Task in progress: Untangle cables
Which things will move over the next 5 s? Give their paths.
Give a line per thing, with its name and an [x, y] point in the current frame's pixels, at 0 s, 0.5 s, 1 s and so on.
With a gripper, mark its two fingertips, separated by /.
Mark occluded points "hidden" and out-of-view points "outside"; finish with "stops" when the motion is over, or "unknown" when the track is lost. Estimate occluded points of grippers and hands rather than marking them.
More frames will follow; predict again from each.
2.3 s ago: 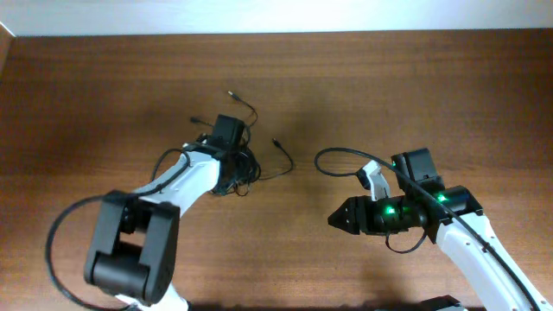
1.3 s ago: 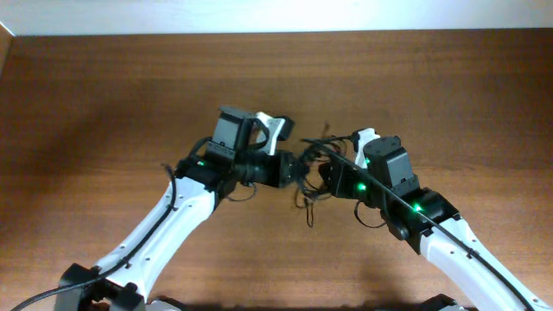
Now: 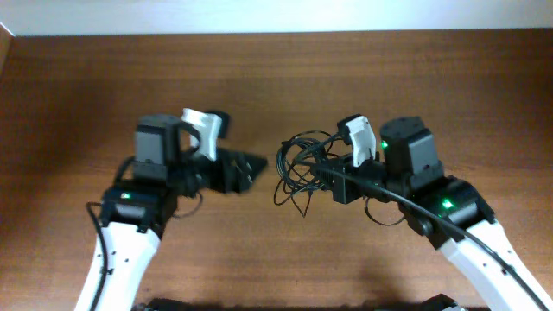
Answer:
black cable 1: [302, 166] [317, 164] [325, 167] [333, 170] [335, 178] [308, 173] [300, 172] [295, 178] [286, 163] [263, 137] [253, 123]
black cable 2: [301, 170] [317, 168] [325, 171] [334, 174] [338, 182] [310, 180] [302, 178] [296, 186] [289, 174] [268, 145] [259, 130]
thin black cable: [301, 175] [317, 171] [325, 175] [332, 178] [340, 186] [312, 186] [302, 185] [296, 192] [292, 181] [273, 151] [265, 136]
robot's left gripper: [237, 154]/[265, 160] [292, 176]/[316, 209] [312, 176]/[312, 176] [293, 156]/[293, 156] [301, 172]/[301, 172] [243, 155]/[243, 155] [226, 130]/[265, 129] [243, 160]/[274, 165] [284, 168]/[284, 168] [242, 134]/[242, 134] [251, 128]/[251, 128]
robot's right gripper: [314, 169]/[315, 169] [314, 173]/[315, 173] [325, 173]/[331, 173] [350, 189]/[350, 189] [366, 185]/[367, 185] [313, 182]/[313, 182] [310, 165]/[310, 165] [303, 175]/[303, 175] [296, 178]/[296, 178] [311, 166]/[312, 166] [296, 169]/[314, 161]

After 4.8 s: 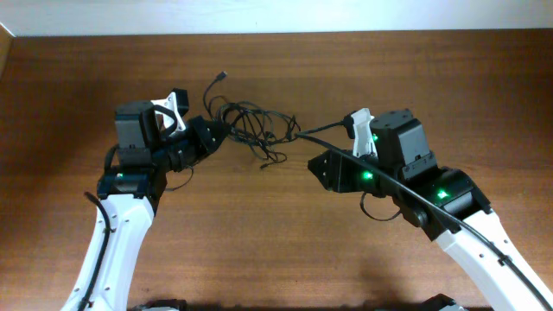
black cable 1: [249, 121] [262, 129] [277, 140] [295, 149] [288, 139] [332, 171] [325, 155] [309, 135] [298, 123] [300, 145] [301, 151]
black cable 2: [256, 128] [268, 138] [281, 150] [300, 159] [295, 149] [338, 181] [328, 162] [312, 142] [303, 130] [303, 154] [303, 159]
thin black cable: [262, 134] [273, 144] [285, 156] [302, 166] [299, 154] [341, 188] [330, 168] [315, 147] [310, 136] [306, 161] [305, 167]
robot's left gripper: [229, 127]/[229, 127] [269, 138]/[269, 138] [252, 125]/[252, 125] [278, 153]/[278, 153] [266, 134]/[266, 134] [313, 152]/[313, 152] [312, 141]/[312, 141] [303, 134]/[303, 134] [275, 129]/[275, 129] [296, 115]/[296, 115] [283, 129]/[283, 129]
robot's right gripper: [311, 165]/[327, 165] [301, 159]/[308, 155] [314, 180]/[319, 176] [316, 149]/[317, 148] [324, 147]/[325, 147] [308, 143]/[308, 143] [361, 184]/[390, 182] [321, 161]/[337, 163] [402, 169]/[402, 169] [339, 169]/[359, 168] [312, 165]/[343, 177]

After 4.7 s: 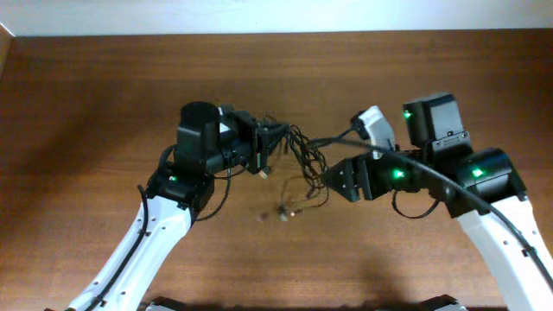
black cable 1: [302, 157] [301, 147] [259, 150] [223, 162] [230, 162] [252, 135] [241, 186] [239, 188] [250, 181] [279, 177] [299, 176]
black cable 2: [303, 168] [303, 154] [269, 154] [229, 164] [236, 164] [257, 138] [245, 188] [244, 188] [254, 183] [282, 181] [300, 182]
thin black cable: [305, 175] [304, 162] [281, 162] [239, 169] [244, 169] [253, 152] [240, 195] [238, 196] [248, 190] [276, 185] [298, 184]
robot's left gripper: [287, 127]/[287, 127] [282, 127]/[282, 127] [233, 134]/[233, 134] [215, 160]/[233, 138] [216, 164]/[237, 168] [245, 128]/[250, 126] [231, 200]/[268, 182] [207, 243]/[219, 226] [235, 149]/[235, 149] [267, 146]/[267, 146] [271, 142]/[271, 142]
robot's right gripper: [322, 178]/[344, 169] [320, 157]/[335, 167] [394, 173]/[395, 173] [413, 168]/[418, 170] [402, 171]/[407, 173] [373, 175]/[381, 179] [365, 177]/[378, 181] [367, 177]/[383, 181] [366, 191]/[379, 194] [289, 157]/[302, 158] [330, 167]/[331, 167]

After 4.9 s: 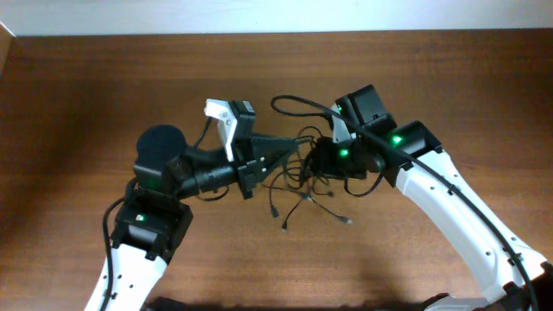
black cable 1: [302, 173] [290, 189] [284, 193] [268, 164] [275, 162] [275, 176] [264, 168] [249, 167] [232, 164] [225, 166] [225, 171]
black cable 2: [303, 179] [289, 193] [284, 197] [269, 173] [277, 174] [275, 190] [266, 187] [253, 185] [242, 181] [237, 180] [236, 182]
thin black cable: [299, 181] [292, 193] [289, 196] [274, 175] [281, 183] [277, 196] [269, 187] [257, 184] [247, 178] [242, 176] [242, 177]
robot's left gripper: [294, 145]/[294, 145] [267, 159]/[267, 159] [238, 203]/[265, 181] [249, 185]/[249, 185] [265, 156]/[265, 156] [257, 166]/[257, 166] [239, 159]/[239, 159] [215, 153]/[215, 153] [209, 154]/[209, 154] [209, 155]/[209, 154] [212, 152]/[212, 150]
robot's right gripper: [315, 167]/[315, 167] [312, 185]/[312, 184] [311, 195]/[321, 185] [330, 187]/[344, 179] [297, 175]/[297, 175] [309, 186]/[309, 186] [331, 168]/[336, 168] [314, 185]/[316, 184] [344, 184]/[348, 183] [329, 193]/[361, 182] [313, 190]/[350, 181]

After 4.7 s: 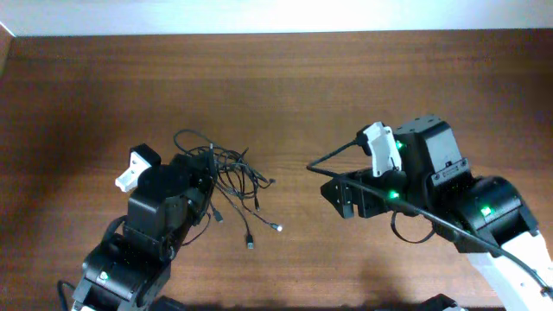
black cable 1: [225, 169] [225, 173] [225, 174] [214, 184] [200, 193] [207, 176] [214, 161] [250, 155] [293, 143] [286, 138] [289, 166]
black cable 2: [236, 181] [236, 183] [236, 185] [225, 195] [212, 205] [220, 190] [226, 176] [256, 172] [301, 165] [306, 156] [307, 173]
thin black cable: [240, 176] [242, 178] [243, 178] [226, 187] [207, 197] [217, 181] [225, 168] [256, 168] [304, 162] [306, 145] [305, 165]
robot's left gripper: [209, 155]/[209, 154] [213, 150]/[213, 150] [214, 148]/[214, 148] [214, 141]/[214, 141] [214, 165]/[214, 165] [207, 141]/[207, 141] [204, 123]/[204, 123] [197, 124]/[197, 124] [324, 146]/[324, 146] [251, 131]/[256, 131] [217, 164]/[258, 180]
robot's right gripper: [323, 191]/[357, 182] [279, 189]/[308, 186] [252, 189]/[269, 197] [268, 192]/[268, 192] [367, 148]/[369, 149] [284, 162]/[315, 181] [230, 176]/[235, 182] [274, 181]/[274, 181] [323, 153]/[323, 153] [302, 140]/[302, 140] [291, 159]/[291, 159]

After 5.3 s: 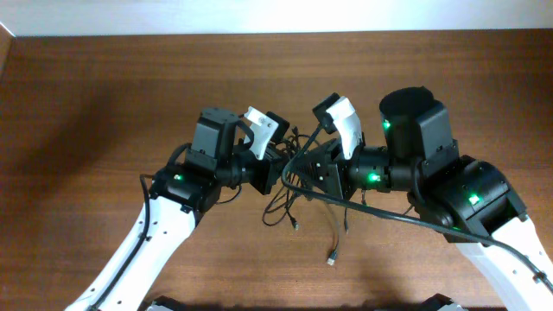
black cable 1: [292, 177] [258, 141] [228, 160] [210, 154] [196, 157] [207, 165] [273, 153] [322, 124] [417, 113] [449, 123] hidden
black cable 2: [312, 187] [287, 174] [262, 197] [234, 177] [219, 174] [227, 183] [277, 184] [289, 179] [276, 171] stops
thin black cable: [305, 180] [301, 182] [272, 204] [244, 194] [230, 196] [234, 204] [260, 194] [274, 186] [258, 192] stops
robot's left gripper: [293, 161]/[293, 161] [205, 121]/[205, 121] [188, 113]/[188, 113] [209, 161]/[209, 161] [167, 130]/[167, 130] [176, 135]/[176, 135] [236, 155]/[272, 160] [258, 178]/[281, 184] [200, 185]/[229, 192] [202, 200]/[241, 194] [204, 199]/[242, 192]
robot's right gripper: [291, 165]/[291, 165] [374, 165]/[374, 165] [317, 173]/[351, 163] [296, 158]/[338, 151] [211, 195]/[231, 164] [219, 167]/[219, 167] [277, 130]/[277, 130] [336, 85]/[336, 85] [499, 88]/[499, 88] [497, 69]/[497, 69] outside

